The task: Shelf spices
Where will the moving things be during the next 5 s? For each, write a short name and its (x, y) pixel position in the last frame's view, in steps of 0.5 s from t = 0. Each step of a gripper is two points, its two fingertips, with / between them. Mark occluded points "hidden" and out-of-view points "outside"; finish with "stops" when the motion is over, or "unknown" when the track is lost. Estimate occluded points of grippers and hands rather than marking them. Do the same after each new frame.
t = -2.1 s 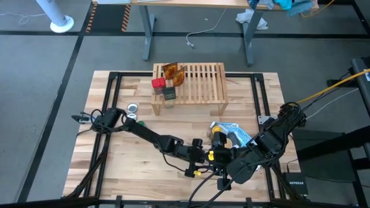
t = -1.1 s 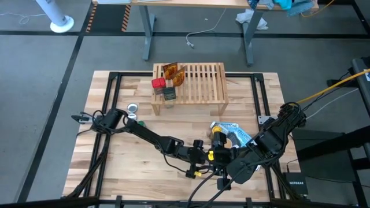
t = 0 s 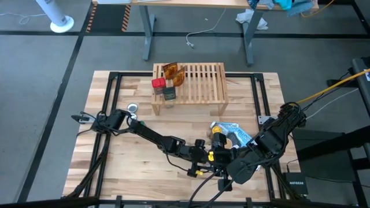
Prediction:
robot's left gripper: (209, 156)/(207, 166) (210, 156)/(208, 166) (210, 158)/(208, 168) (210, 160)/(208, 167) (209, 158)/(208, 165) (202, 139)/(201, 146) (195, 113)/(196, 120) (192, 92)/(194, 99) (188, 83)/(191, 89) (188, 86)/(191, 92) (188, 86)/(190, 92)

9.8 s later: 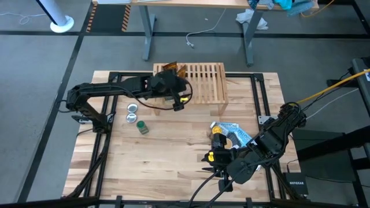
robot's left gripper: (187, 83)/(190, 93) (173, 89)/(175, 100) (147, 107)/(150, 117) (131, 116)/(133, 126) (122, 123)/(125, 133) (119, 126)/(123, 135) (125, 127)/(130, 135) (129, 123)/(134, 130) (133, 123)/(138, 130) stops
robot's right gripper: (202, 168)/(202, 160) (202, 168)/(202, 160) (202, 169)/(202, 161) (202, 169)/(202, 161) (201, 168)/(200, 161) (199, 169)/(199, 161) (199, 169)/(199, 161) (200, 160)/(199, 153) (199, 161)/(199, 154) (204, 156)/(204, 149) (210, 153)/(209, 147)

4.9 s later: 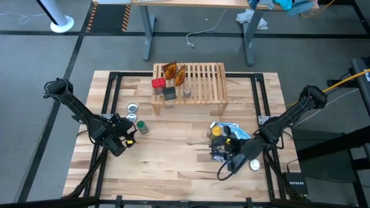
robot's left gripper: (134, 123)/(138, 130) (139, 123)/(143, 130) (143, 123)/(147, 131) (142, 122)/(146, 130) (141, 121)/(145, 129) (140, 121)/(144, 129) (140, 122)/(143, 129) (141, 122)/(144, 130) (144, 124)/(147, 132) (143, 124)/(145, 132) (139, 117)/(143, 124)
robot's right gripper: (209, 153)/(209, 147) (207, 148)/(207, 143) (202, 141)/(201, 136) (192, 136)/(192, 131) (187, 129)/(188, 124) (183, 128)/(183, 123) (168, 132)/(168, 127) (160, 134)/(160, 129) stops

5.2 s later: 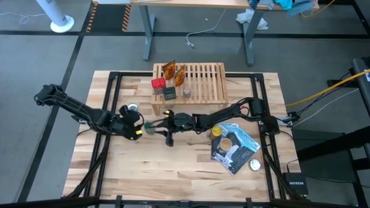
green-lidded spice jar: (149, 128) (151, 130) (151, 133) (151, 137) (149, 138) (148, 138) (149, 139) (149, 141) (149, 143) stops
robot's left gripper: (141, 116)/(145, 123) (146, 117)/(150, 124) (150, 114)/(154, 122) (150, 113)/(154, 121) (141, 114)/(145, 121) (133, 124)/(136, 130) (137, 128)/(139, 132) (142, 133)/(143, 136) (143, 134)/(145, 138) (144, 136)/(146, 140) (144, 137)/(145, 140)
robot's right gripper: (156, 132)/(156, 127) (153, 132)/(153, 128) (153, 140)/(153, 135) (153, 138)/(153, 133) (157, 140)/(157, 135) (160, 144)/(160, 140) (160, 146)/(160, 141) (161, 151)/(161, 146) (158, 153)/(158, 148) (150, 152)/(150, 147) (150, 152)/(150, 146)

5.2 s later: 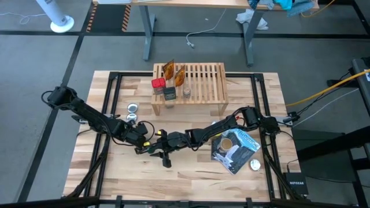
robot's left gripper: (144, 138)/(145, 140) (144, 138)/(144, 139) (144, 136)/(144, 136) (143, 133)/(143, 133) (142, 133)/(142, 133) (145, 135)/(145, 135) (145, 135)/(145, 135) (138, 132)/(138, 132) (139, 131)/(139, 131) (136, 129)/(136, 129) (136, 131)/(136, 131)
robot's right gripper: (150, 151)/(150, 146) (149, 148)/(149, 143) (148, 145)/(149, 140) (146, 143)/(147, 138) (146, 141)/(147, 136) (146, 141)/(147, 136) (146, 142)/(147, 137) (146, 140)/(146, 135) (161, 138)/(161, 133) (176, 139)/(176, 134) (192, 141)/(192, 137)

